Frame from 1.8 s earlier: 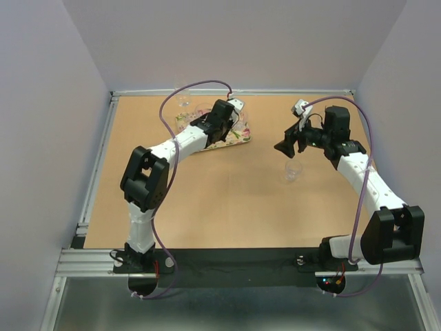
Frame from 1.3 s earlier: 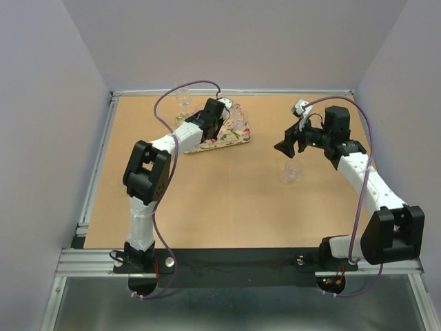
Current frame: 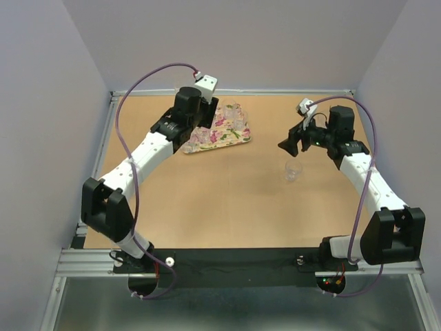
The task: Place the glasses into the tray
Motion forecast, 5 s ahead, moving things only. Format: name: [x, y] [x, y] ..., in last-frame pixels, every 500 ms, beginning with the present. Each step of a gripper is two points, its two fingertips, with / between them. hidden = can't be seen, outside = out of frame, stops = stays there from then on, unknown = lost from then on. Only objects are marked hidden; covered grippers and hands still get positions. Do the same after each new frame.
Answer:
small clear glass: [294, 170] [294, 170] [294, 170] [294, 170] [294, 170] [293, 170] [292, 169] [290, 165] [256, 145] [236, 130] [225, 124]
robot's left gripper: [196, 108]/[211, 114] [161, 124]/[184, 129] [143, 138]/[170, 141] [142, 137]/[169, 139] [142, 138]/[169, 140] [142, 138]/[169, 140] [142, 137]/[169, 140] [141, 137]/[168, 139] [139, 139]/[167, 140] stops
robot's right gripper: [278, 144]/[289, 131] [284, 143]/[297, 130] [290, 141]/[304, 130] [287, 150]/[300, 141] [290, 156]/[303, 148] [294, 163]/[302, 159] [297, 166]/[298, 166] [295, 160]/[295, 160] [260, 139]/[260, 139] [239, 125]/[239, 125] [230, 118]/[230, 118]

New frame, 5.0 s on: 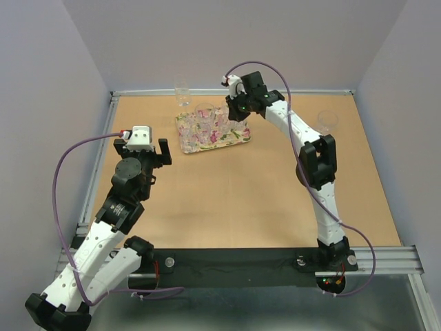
robot's left gripper: [137, 139]/[164, 139] [137, 139]/[164, 139] [136, 139]/[164, 139] [136, 139]/[164, 139] [136, 139]/[164, 139] [141, 139]/[168, 140] [144, 139]/[171, 141] [147, 144]/[173, 144] [148, 152]/[172, 146] [139, 170]/[158, 156] [130, 169]/[146, 155]
robot's right gripper: [229, 118]/[229, 118] [225, 119]/[225, 119] [224, 119]/[226, 118] [221, 119]/[226, 116] [228, 114]/[233, 109] [248, 141]/[255, 131] [260, 155]/[270, 140] stops

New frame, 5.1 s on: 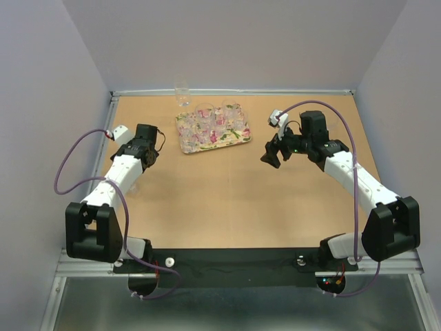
small clear glass: [130, 185] [130, 185] [133, 185] [139, 184] [148, 177] [168, 167] [192, 153] [209, 143] hidden hidden hidden
robot's left gripper: [130, 171]/[145, 158] [128, 175]/[141, 162] [131, 180]/[142, 168] [137, 176]/[139, 174] [148, 169]/[149, 168] [164, 157]/[165, 156] [194, 151]/[195, 151] [216, 136]/[217, 136] [224, 131]/[225, 131] [226, 134]/[227, 134] [226, 138]/[227, 138]
robot's right gripper: [260, 158]/[270, 142] [261, 158]/[271, 142] [262, 157]/[273, 141] [263, 157]/[274, 141] [264, 156]/[275, 140] [264, 156]/[275, 140] [265, 155]/[276, 140] [266, 155]/[278, 140] [269, 154]/[281, 139] [270, 153]/[282, 138] [271, 152]/[284, 137]

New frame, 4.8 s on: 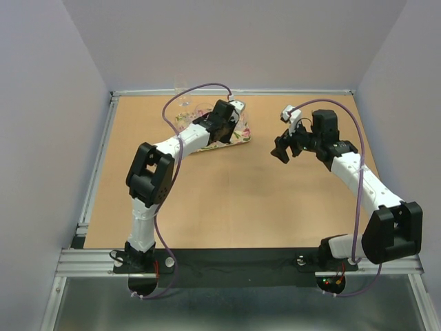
large clear tumbler: hidden hidden hidden hidden hidden [326, 124] [326, 124] [326, 124] [325, 124] [320, 123] [312, 121]
robot's left gripper: [227, 137]/[228, 138] [223, 137]/[230, 140] [221, 123]/[235, 130] [190, 127]/[211, 136] [156, 143]/[182, 147] [153, 142]/[180, 145] stops
robot's right gripper: [271, 152]/[283, 137] [272, 151]/[284, 136] [276, 148]/[289, 133] [288, 143]/[304, 130] [297, 140]/[315, 130] [302, 125]/[323, 120] [316, 115]/[337, 117] [330, 113]/[345, 122] [330, 119]/[339, 126] [333, 124]/[334, 125] [323, 118]/[323, 119]

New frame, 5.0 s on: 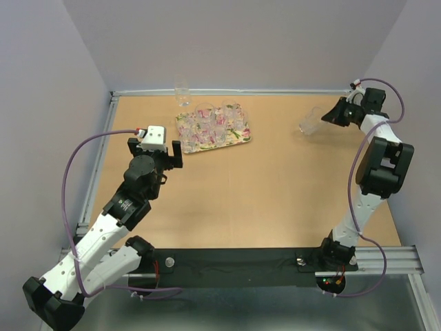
large clear tumbler: [312, 121] [294, 121] [278, 122] [263, 128] [255, 134] [248, 136] [241, 129] [239, 128] [236, 128] stops
robot's right gripper: [323, 118]/[323, 119] [302, 114]/[303, 114] [284, 113]/[285, 113] [267, 119]/[267, 119] [258, 124]/[259, 124] [250, 128]/[251, 128] [245, 119]/[246, 119] [245, 120]/[246, 120] [241, 122]/[244, 121] [240, 127]/[256, 118] [257, 137]/[273, 121]

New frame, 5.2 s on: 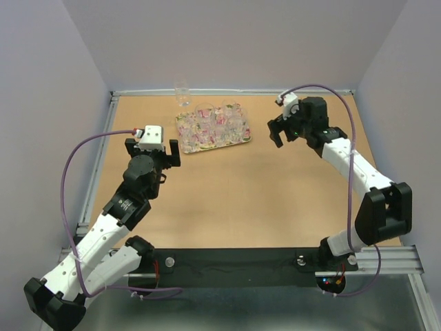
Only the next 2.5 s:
robot's left gripper: [146, 141]/[174, 142] [148, 141]/[175, 143] [148, 142]/[175, 143] [140, 141]/[167, 140] [126, 141]/[153, 136] [126, 141]/[153, 136]
robot's right gripper: [272, 136]/[291, 122] [304, 136]/[328, 130] [316, 128]/[341, 128] [316, 130]/[340, 130] [318, 128]/[343, 130] [326, 125]/[352, 131]

